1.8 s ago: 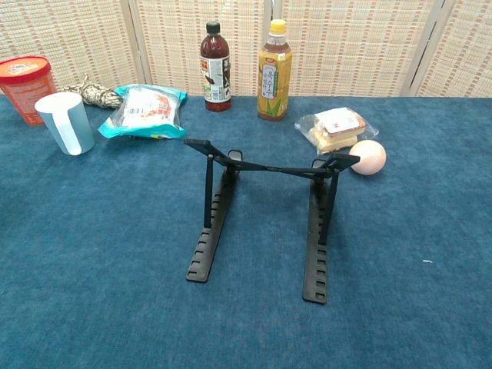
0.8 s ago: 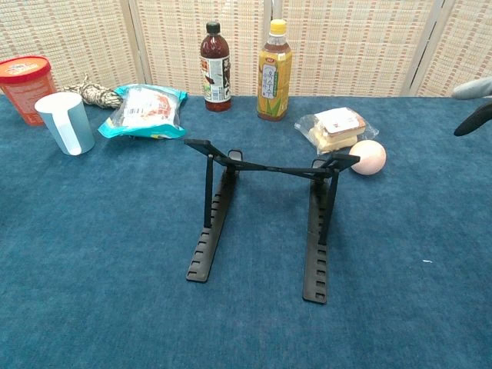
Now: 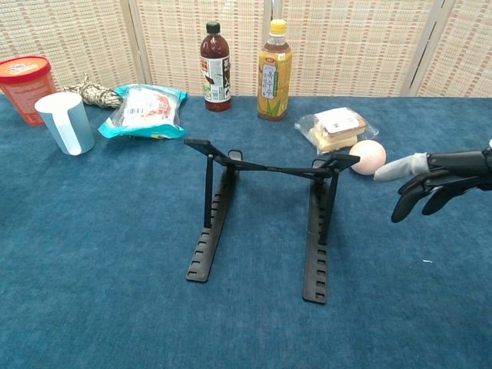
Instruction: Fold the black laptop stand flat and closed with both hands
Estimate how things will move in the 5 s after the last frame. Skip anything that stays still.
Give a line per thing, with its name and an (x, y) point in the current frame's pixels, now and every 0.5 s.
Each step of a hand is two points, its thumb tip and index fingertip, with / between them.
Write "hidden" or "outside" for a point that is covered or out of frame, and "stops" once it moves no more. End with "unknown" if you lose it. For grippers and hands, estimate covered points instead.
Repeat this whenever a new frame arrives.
black laptop stand: (268, 211) (268, 211) (271, 186) (273, 171) (275, 161) stops
right robot hand: (490, 296)/(375, 177) (424, 298)/(316, 190) (333, 204)/(271, 110) (308, 156)/(270, 75) (294, 126)/(270, 52) (315, 140)/(282, 63) (348, 178)/(303, 101) (355, 202)/(316, 132) (360, 202)/(327, 136) (359, 200)/(331, 139) (352, 196)/(326, 139)

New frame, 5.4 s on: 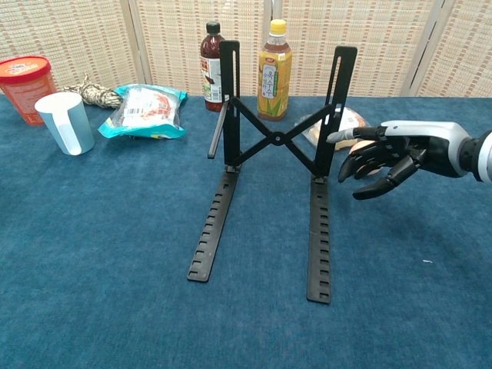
right robot hand: (354, 195)/(327, 139) (347, 192)/(308, 120) (285, 166)/(248, 90) (211, 139)/(182, 63) (188, 154)/(174, 90) (184, 165)/(178, 109) (188, 161)/(185, 107) (210, 117)/(203, 67) (273, 40)/(263, 0) (329, 52)/(318, 0) (348, 72)/(313, 0)

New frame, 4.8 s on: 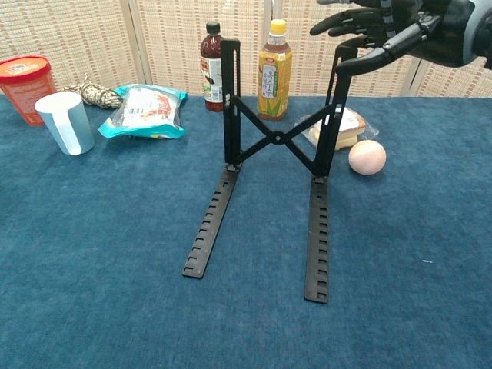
black laptop stand: (274, 161) (271, 181) (266, 210) (264, 221) (264, 221) (264, 221) (263, 221) (261, 220) (258, 220) (244, 220) (228, 222)
left robot hand: outside outside outside (8, 142)/(41, 76) (40, 141)/(79, 76) (28, 150)/(67, 81) (25, 157)/(63, 90) (30, 165)/(66, 100) (29, 169)/(65, 105) (44, 177)/(77, 113) (73, 191)/(101, 125)
right robot hand: (336, 70)/(317, 1) (365, 76)/(306, 0) (381, 107)/(318, 18) (382, 157)/(312, 71) (358, 185)/(288, 119) (338, 193)/(277, 132) (326, 198)/(268, 138) (325, 196)/(265, 139) (332, 199)/(272, 140) (308, 201)/(251, 141) (295, 201)/(239, 138)

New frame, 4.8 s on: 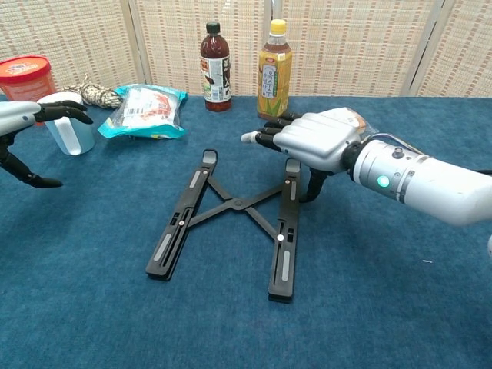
black laptop stand: (232, 221) (222, 222) (211, 224) (204, 224) (204, 224) (204, 224) (205, 224) (202, 225) (197, 226) (191, 226) (190, 228)
left robot hand: (61, 184)/(91, 122) (89, 201)/(115, 129) (111, 208)/(135, 137) (119, 214)/(141, 142) (123, 224)/(145, 152) (128, 232)/(149, 160) (135, 235)/(155, 164) (136, 234)/(160, 165) (139, 236)/(165, 165) (146, 236)/(175, 164) (147, 235)/(174, 162)
right robot hand: (298, 201)/(242, 138) (290, 201)/(234, 137) (280, 201)/(224, 135) (274, 200)/(218, 135) (278, 201)/(222, 136) (281, 205)/(225, 140) (279, 210)/(222, 144) (270, 209)/(214, 141) (258, 207)/(202, 137) (241, 205)/(186, 132) (233, 205)/(175, 131)

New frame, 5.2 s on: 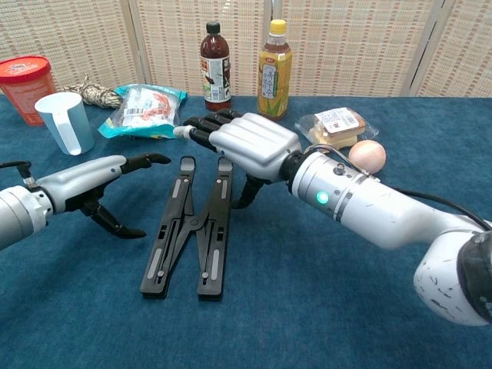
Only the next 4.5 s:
left robot hand: (145, 234)/(170, 161) (99, 214)/(119, 139) (75, 204)/(93, 129) (72, 203)/(88, 127) (71, 202)/(85, 127) (72, 201)/(86, 125) (73, 201)/(88, 125) (74, 199)/(88, 123) (61, 183)/(78, 105) (7, 165)/(22, 81)
right robot hand: (232, 206)/(174, 132) (244, 222)/(163, 163) (245, 241)/(152, 200) (242, 253)/(147, 223) (236, 254)/(145, 229) (224, 251)/(142, 229) (214, 243)/(147, 226) (208, 239)/(133, 214) (243, 198)/(169, 139) (397, 132)/(357, 47)

